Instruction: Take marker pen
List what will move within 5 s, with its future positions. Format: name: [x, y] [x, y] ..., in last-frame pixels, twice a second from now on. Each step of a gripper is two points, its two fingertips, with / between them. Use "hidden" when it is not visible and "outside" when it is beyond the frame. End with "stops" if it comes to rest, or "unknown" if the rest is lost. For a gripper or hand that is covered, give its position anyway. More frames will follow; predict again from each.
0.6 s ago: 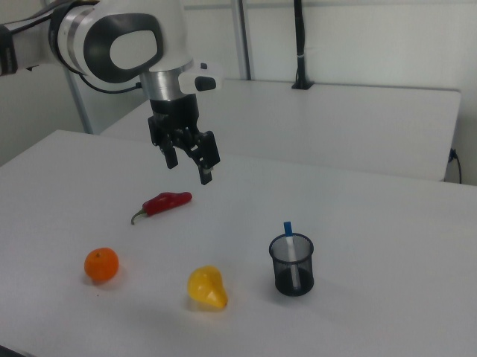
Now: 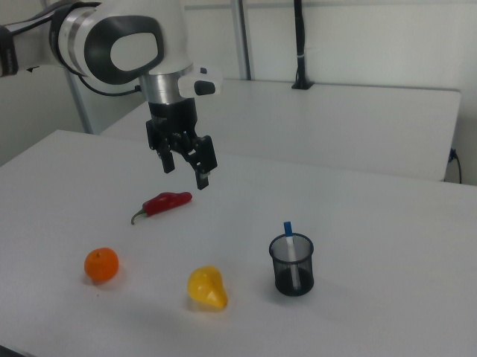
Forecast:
blue and white marker pen: [292, 257] [292, 257] [292, 257] [292, 257] [292, 257] [292, 257] [292, 257] [293, 249] [295, 229] [296, 210] [259, 215]
gripper: [199, 187]/[167, 173] [192, 193]/[160, 179] [203, 199]/[172, 188] [236, 193]/[203, 185] [284, 207]/[251, 204] [292, 218]/[268, 217] [293, 222]/[274, 221] [288, 224]/[278, 224] [288, 222]/[281, 222] [296, 189]/[289, 188] [276, 159]/[270, 156]

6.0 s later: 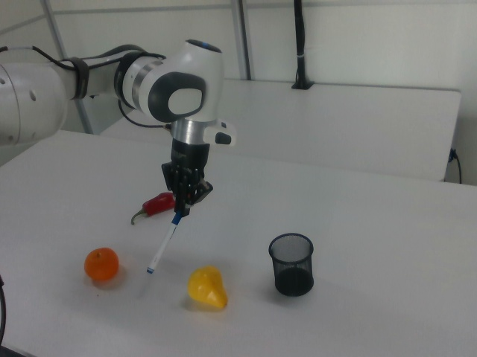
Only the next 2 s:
blue and white marker pen: [165, 240] [156, 267] [149, 283] stops
gripper: [180, 215]/[175, 212] [164, 248]/[158, 247] [167, 260]/[151, 256] [187, 225]/[156, 219] [190, 194]/[158, 185]

